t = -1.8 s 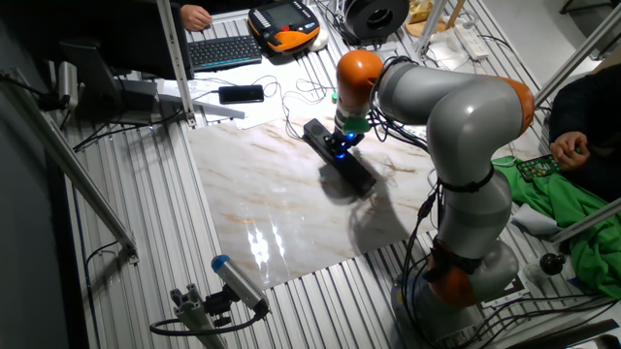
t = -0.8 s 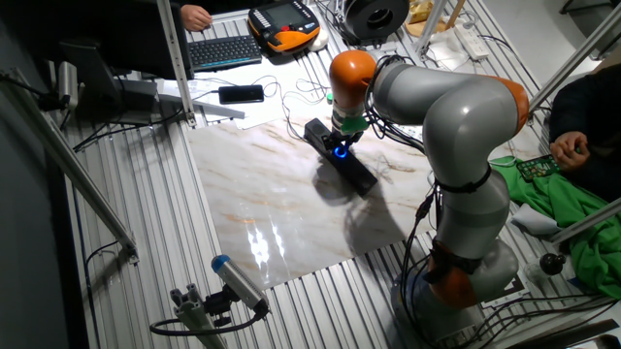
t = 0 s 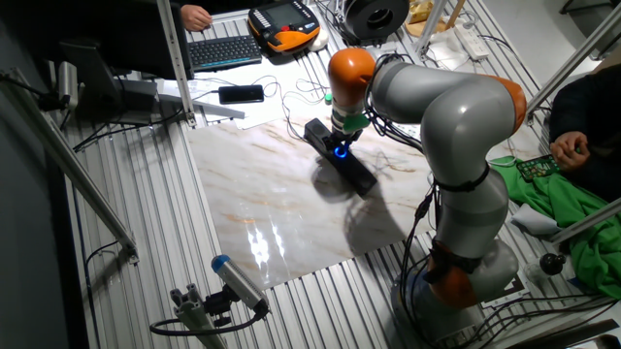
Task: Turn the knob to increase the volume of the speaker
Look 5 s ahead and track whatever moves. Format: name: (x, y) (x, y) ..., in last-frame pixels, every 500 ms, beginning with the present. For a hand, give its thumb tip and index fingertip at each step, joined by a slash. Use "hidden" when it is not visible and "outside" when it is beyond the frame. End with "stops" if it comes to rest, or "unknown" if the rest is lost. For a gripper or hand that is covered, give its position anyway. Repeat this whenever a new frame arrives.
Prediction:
hand on the left: (208, 15)/(212, 21) (208, 15)/(212, 21) (208, 15)/(212, 21) (215, 28)/(219, 36) (229, 56)/(234, 69) (235, 82)/(243, 93) (236, 83)/(243, 94) (234, 78)/(241, 89) (233, 75)/(240, 90) stops

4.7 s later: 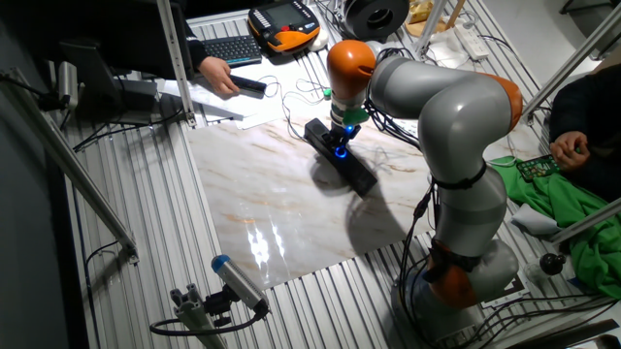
black smartphone: (244, 83) (244, 83) (244, 83) (244, 83) (244, 84) (244, 84) (244, 84) (244, 83) (244, 82) (238, 60) (225, 42)
hand on the left: (231, 74)/(239, 91) (230, 73)/(240, 88) (230, 73)/(240, 88) (233, 77)/(240, 91) (241, 82)/(240, 93) (243, 79)/(242, 92) (239, 82)/(243, 93) (238, 82)/(243, 92) (238, 82)/(243, 90) (236, 62)/(234, 67) (223, 43)/(229, 49)

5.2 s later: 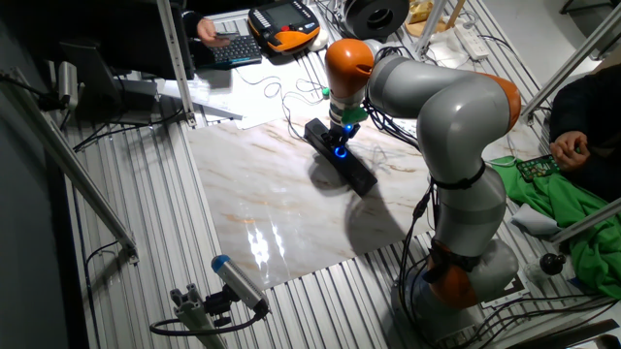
black smartphone: (218, 36) (214, 24) (219, 38) (218, 37) (217, 41) (229, 67) (241, 94) stops
hand on the left: (214, 37)/(228, 43) (209, 27)/(226, 35) (211, 42)/(224, 42) (211, 41)/(229, 40) (213, 45)/(223, 47) (226, 66)/(231, 74) (238, 88)/(239, 100) (234, 80)/(232, 98) (214, 22)/(217, 33) (212, 21)/(215, 30) (211, 20)/(214, 27)

